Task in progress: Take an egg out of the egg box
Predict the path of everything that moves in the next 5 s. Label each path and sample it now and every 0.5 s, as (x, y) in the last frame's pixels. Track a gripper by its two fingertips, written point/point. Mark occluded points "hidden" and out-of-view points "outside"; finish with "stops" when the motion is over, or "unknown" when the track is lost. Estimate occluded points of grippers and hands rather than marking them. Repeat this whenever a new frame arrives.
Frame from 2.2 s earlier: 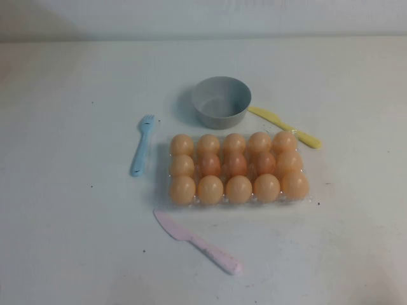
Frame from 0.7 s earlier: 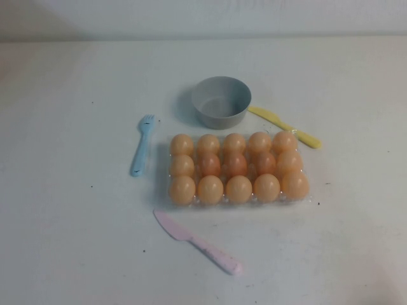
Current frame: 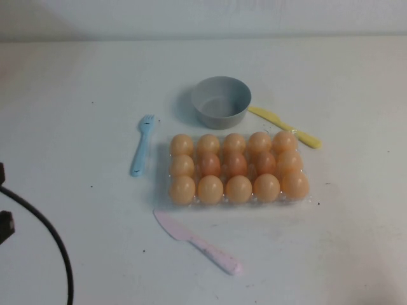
robot's left gripper: outside (74, 150)/(74, 150) (127, 162)/(158, 185) (151, 174)/(184, 196) (164, 174)/(195, 194) (168, 179)/(191, 193) (169, 176)/(187, 188) (167, 163)/(185, 175) (156, 163)/(185, 177) (157, 174)/(191, 189) (159, 178)/(191, 193)

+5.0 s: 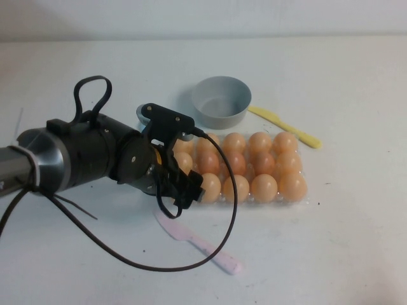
light brown egg: (180, 187) (179, 185) hidden (182, 102) hidden hidden hidden hidden (201, 103) (199, 105) (198, 109)
grey bowl: (221, 102) (221, 102) (221, 102) (221, 102) (221, 102) (221, 102) (221, 102) (218, 102) (213, 105) stops
robot's left gripper: (159, 178)/(191, 193) (167, 180)/(186, 188) (165, 167)/(183, 175) (166, 134)/(185, 143) (196, 59)/(216, 65) (207, 69)/(225, 72) (199, 81)/(216, 83) (195, 96)/(212, 97) (192, 95)/(211, 96) (198, 61)/(218, 65) (184, 46)/(185, 46)

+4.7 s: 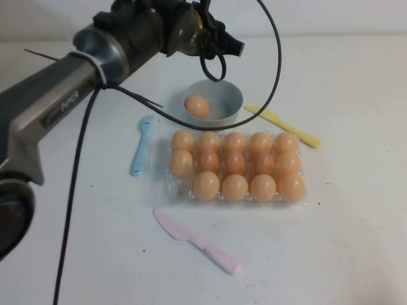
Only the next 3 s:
robot's left gripper: (203, 39)/(212, 42) (139, 73)/(140, 73) outside outside outside outside (1, 292)/(1, 292)

